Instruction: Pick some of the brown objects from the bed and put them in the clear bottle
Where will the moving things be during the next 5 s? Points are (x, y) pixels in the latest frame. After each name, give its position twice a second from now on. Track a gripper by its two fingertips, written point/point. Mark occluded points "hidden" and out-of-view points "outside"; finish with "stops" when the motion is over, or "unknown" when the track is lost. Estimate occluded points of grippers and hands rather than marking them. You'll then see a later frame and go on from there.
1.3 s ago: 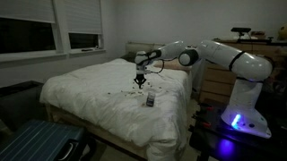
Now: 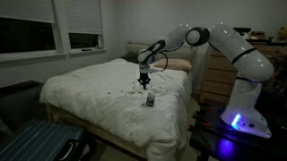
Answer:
small brown piece: (145, 89) (151, 88) (157, 88) (157, 88) (155, 88) (153, 89) (152, 91) (150, 92) hidden hidden hidden
gripper: (144, 89)/(144, 89) (150, 88)/(149, 88) (157, 88)/(156, 88) (157, 89)/(157, 89) (155, 88)/(154, 88) (154, 89)/(154, 90) (153, 91)/(152, 91) (150, 92)/(149, 92) (148, 92)/(147, 93) (150, 91)/(145, 92) (150, 89)/(144, 90)

